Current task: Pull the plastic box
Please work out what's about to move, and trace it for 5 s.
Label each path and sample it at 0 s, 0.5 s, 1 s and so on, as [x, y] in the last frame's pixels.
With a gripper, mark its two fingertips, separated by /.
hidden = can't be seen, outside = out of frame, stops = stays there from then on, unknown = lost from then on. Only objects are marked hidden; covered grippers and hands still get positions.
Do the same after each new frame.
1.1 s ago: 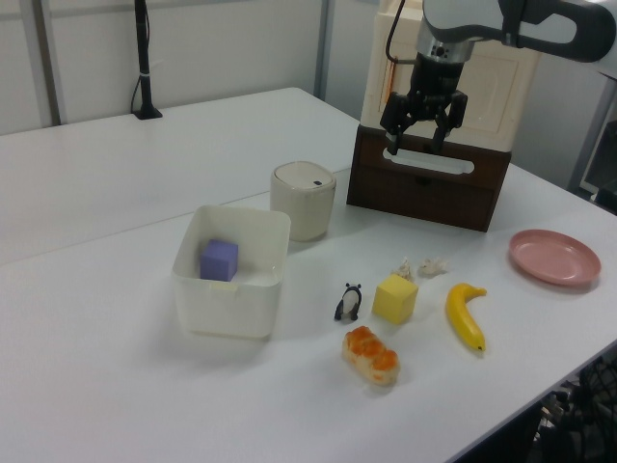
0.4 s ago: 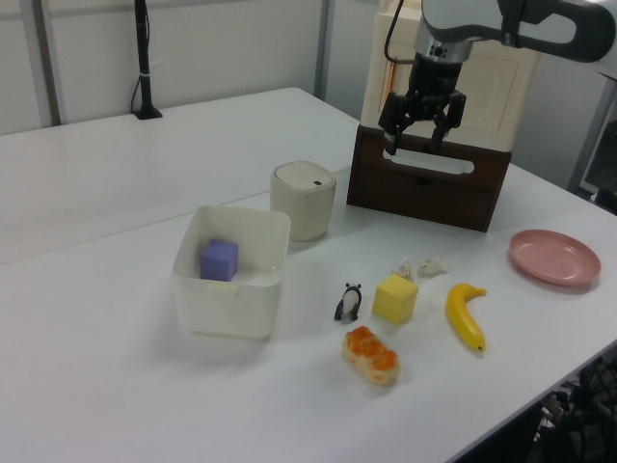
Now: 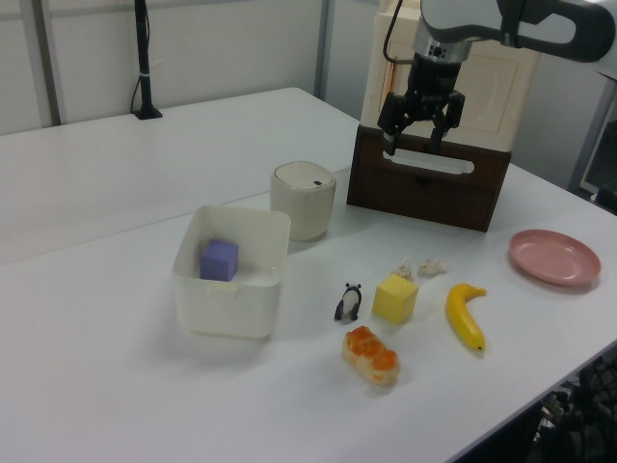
translucent white plastic box: [231, 271] [231, 271] [231, 271] [231, 271] [231, 271] [231, 271] [232, 271] [247, 273] [276, 273] [286, 273] [286, 273]
purple cube: [219, 261] [219, 261] [219, 261] [219, 261] [219, 261] [219, 261] [219, 262] [226, 266] [254, 265] [262, 264] [262, 264]
gripper: [431, 150]/[391, 153] [424, 153]/[385, 157] [393, 159]/[357, 166] [307, 186]/[287, 205] [264, 200]/[253, 226] [262, 228]/[257, 258] [269, 241]/[270, 271] [291, 236]/[293, 266] [320, 244]/[322, 273] [326, 226]/[324, 256] [333, 168]/[291, 177]

